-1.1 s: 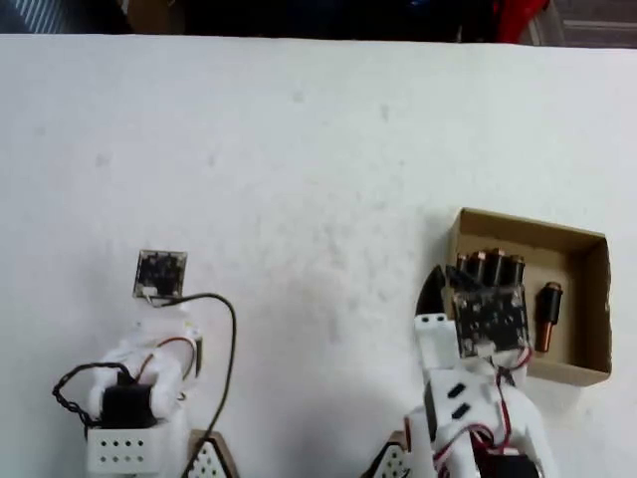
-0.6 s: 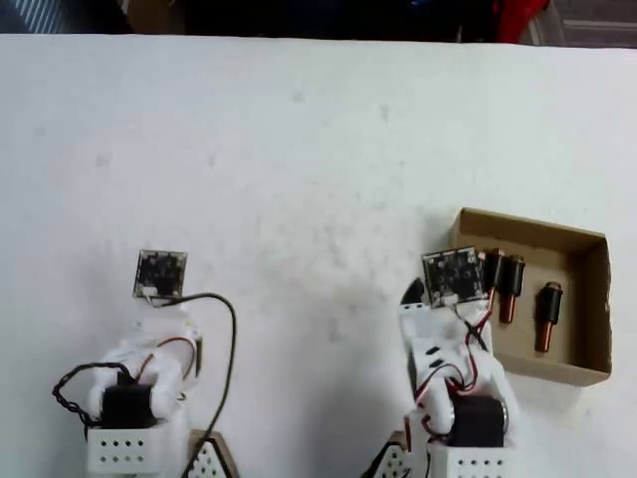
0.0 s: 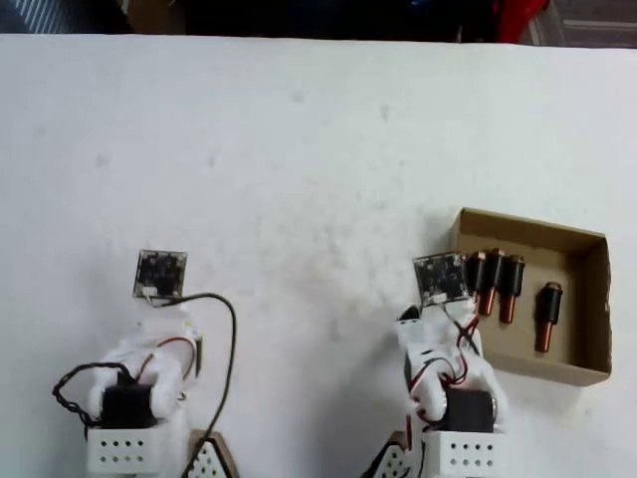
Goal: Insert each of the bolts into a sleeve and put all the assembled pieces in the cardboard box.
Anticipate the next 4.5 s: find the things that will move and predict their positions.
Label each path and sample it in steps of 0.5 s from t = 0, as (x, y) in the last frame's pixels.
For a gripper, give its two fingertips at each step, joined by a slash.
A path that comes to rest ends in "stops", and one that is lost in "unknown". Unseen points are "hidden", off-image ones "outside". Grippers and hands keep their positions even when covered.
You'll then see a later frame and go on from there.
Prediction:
right gripper: (413, 306)/(421, 307) (425, 311)/(433, 313) (417, 318)/(425, 320) (410, 323)/(418, 325) stops

